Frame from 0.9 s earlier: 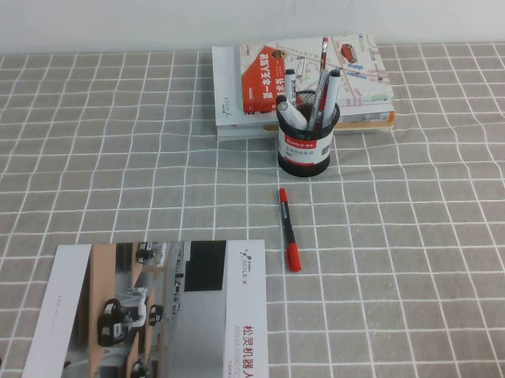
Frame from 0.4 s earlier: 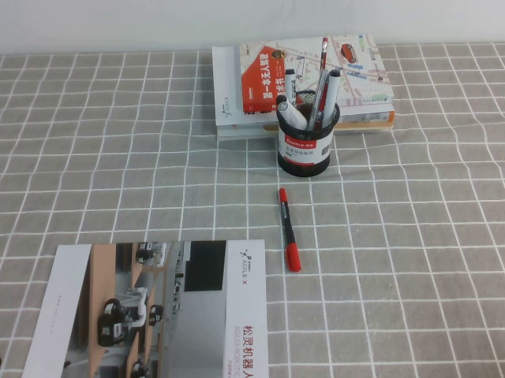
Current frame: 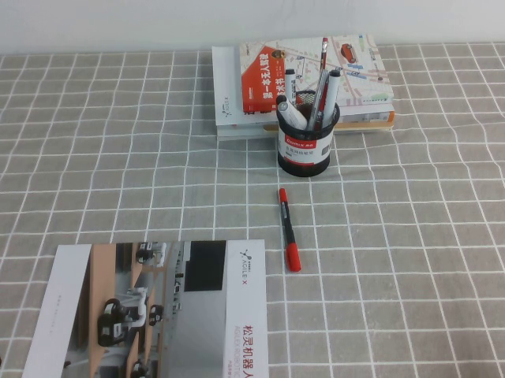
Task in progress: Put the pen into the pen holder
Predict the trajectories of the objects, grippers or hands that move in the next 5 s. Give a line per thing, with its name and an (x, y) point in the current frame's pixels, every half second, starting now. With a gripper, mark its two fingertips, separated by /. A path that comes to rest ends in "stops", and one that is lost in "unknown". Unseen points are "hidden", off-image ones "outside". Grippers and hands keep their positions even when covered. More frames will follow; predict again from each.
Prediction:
red and black pen: (289, 230) (289, 230) (289, 230) (289, 230) (289, 230) (289, 230) (289, 230) (283, 227) (262, 196) (273, 111) (322, 51)
robot's right gripper: outside outside outside outside (454, 202)/(454, 202) (356, 194)/(356, 194) (288, 204)/(306, 198) (285, 221)/(297, 216) (233, 183)/(237, 181) (286, 78)/(291, 76) (315, 34)/(319, 33)

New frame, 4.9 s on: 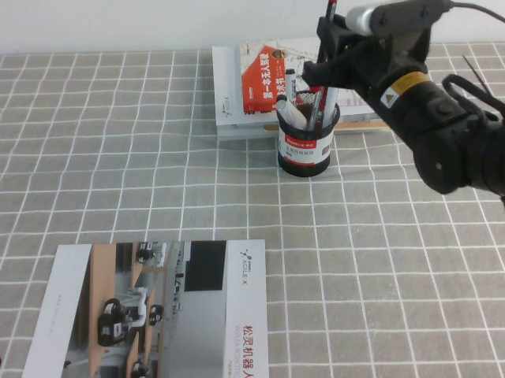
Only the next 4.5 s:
red and black pen: (324, 43) (311, 83) (308, 92) (305, 100) (302, 109) stops
robot's right gripper: (322, 25)/(326, 24) (305, 75)/(313, 72) (327, 62)/(335, 61) (485, 26)/(485, 26) outside outside outside outside outside unknown

